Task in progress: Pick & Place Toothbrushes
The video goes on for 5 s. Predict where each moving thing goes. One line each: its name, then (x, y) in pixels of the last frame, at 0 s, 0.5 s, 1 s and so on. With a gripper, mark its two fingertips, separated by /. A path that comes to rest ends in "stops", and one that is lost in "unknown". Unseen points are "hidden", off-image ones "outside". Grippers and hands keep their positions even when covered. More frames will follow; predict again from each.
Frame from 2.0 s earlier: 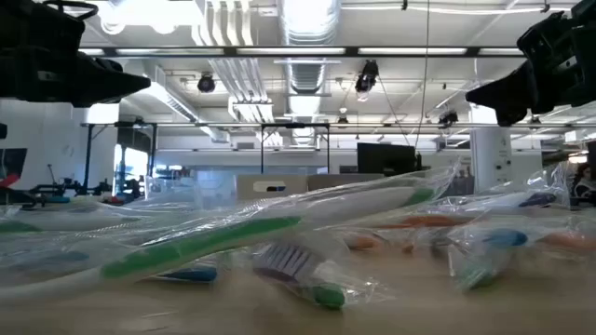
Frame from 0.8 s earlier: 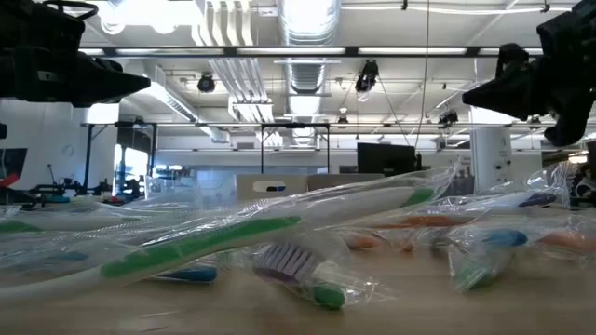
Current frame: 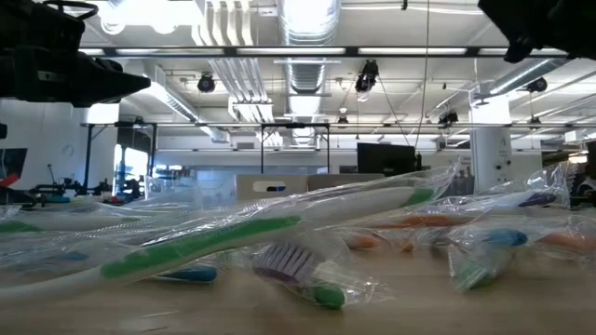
robot's right gripper: (478, 2)/(478, 2) outside (380, 14)/(380, 14) (410, 80)/(410, 80) (452, 125)/(452, 125) (468, 161)/(478, 161) (463, 189)/(485, 190) (464, 204)/(484, 206) (478, 237)/(492, 235) (476, 228)/(479, 228) (469, 224)/(471, 224)

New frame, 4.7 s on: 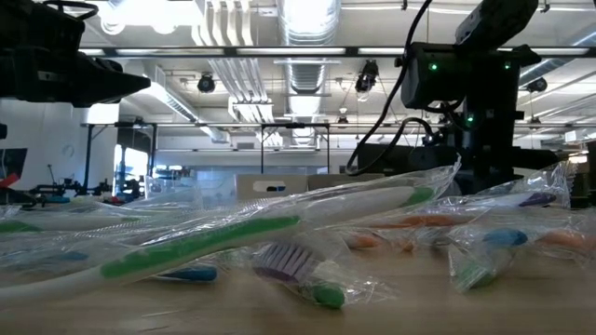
wrapped blue and white toothbrush: hidden hidden (423, 129) (429, 129) (425, 143) (420, 158) (421, 173) hidden hidden hidden hidden
robot's right gripper: (477, 229)/(478, 229) (448, 208)/(449, 208) (416, 138)/(417, 137) (417, 133)/(418, 133) (417, 148)/(417, 147) (417, 165)/(417, 165) (418, 180)/(418, 179) (417, 190)/(417, 190) (412, 202)/(412, 202) (410, 203)/(410, 201) (405, 199)/(407, 193)

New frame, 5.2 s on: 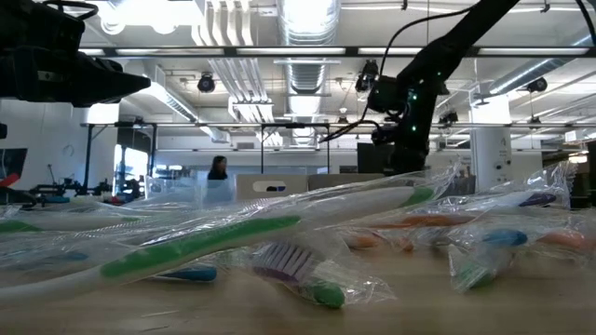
robot's right gripper: (402, 189)/(404, 184) (409, 155)/(415, 153) (430, 136)/(432, 135) (425, 125)/(426, 125) (422, 111)/(427, 112) (395, 89)/(406, 95) (403, 132)/(411, 134) (431, 185)/(444, 184) (430, 188)/(449, 185) (448, 208)/(467, 202) (438, 213)/(454, 209)

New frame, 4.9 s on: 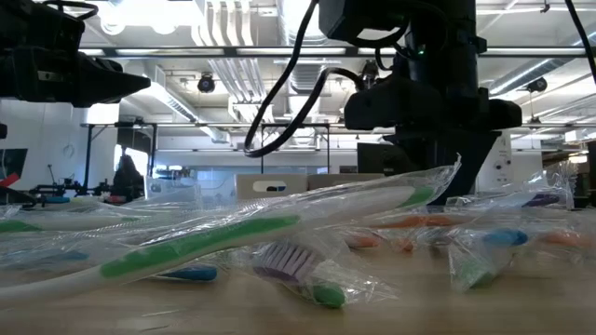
wrapped purple and white toothbrush: (464, 206) (464, 206) (472, 204) (468, 190) (431, 153) (393, 134) (362, 123) (350, 125) (349, 137) (348, 150) (348, 163)
wrapped light blue toothbrush: (475, 236) (475, 236) (484, 237) stops
wrapped orange toothbrush: (568, 240) (570, 239) (579, 239) (586, 245) stops
robot's right gripper: (438, 213)/(454, 209) (447, 224)/(460, 221) (451, 232)/(457, 231) (449, 219)/(452, 219) (411, 153)/(413, 153) (390, 152)/(392, 152) (350, 129)/(351, 129) (345, 130)/(347, 130) (342, 133)/(343, 133) (343, 157)/(344, 157) (334, 178)/(336, 178)

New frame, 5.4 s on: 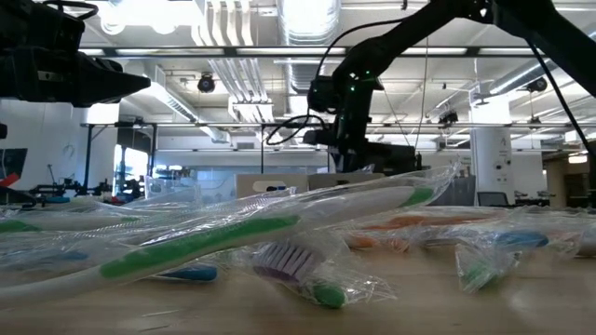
robot's right gripper: (341, 186)/(342, 186) (341, 187)/(342, 187) (344, 199)/(346, 200) (340, 200)/(346, 200) (337, 198)/(350, 198) (334, 155)/(346, 157) (347, 98)/(350, 98) (388, 75)/(388, 75) (465, 91)/(466, 91) (552, 144)/(552, 144) (582, 181)/(585, 181)

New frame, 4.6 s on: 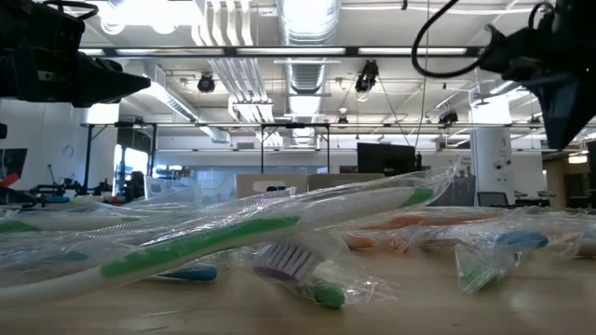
wrapped pale orange and white toothbrush: hidden hidden hidden hidden hidden (570, 173) (528, 145) (459, 110) (389, 90) (343, 72) (315, 51)
robot's left gripper: (148, 93)/(147, 93) (148, 93)/(147, 93) (148, 93)/(147, 93) (148, 93)/(147, 93) (148, 93)/(147, 93) (148, 94)/(147, 94) (148, 95)/(147, 95) (148, 95)/(147, 95) (148, 95)/(147, 95) (150, 61)/(150, 60) (159, 34)/(158, 33)
robot's right gripper: (557, 152)/(558, 153) (585, 188)/(591, 187) (562, 216)/(592, 218) (570, 236)/outside (594, 238)/outside (576, 203)/(577, 203) (474, 131)/(474, 131) (415, 95)/(415, 95) (356, 74)/(356, 74) (295, 28)/(295, 28) outside

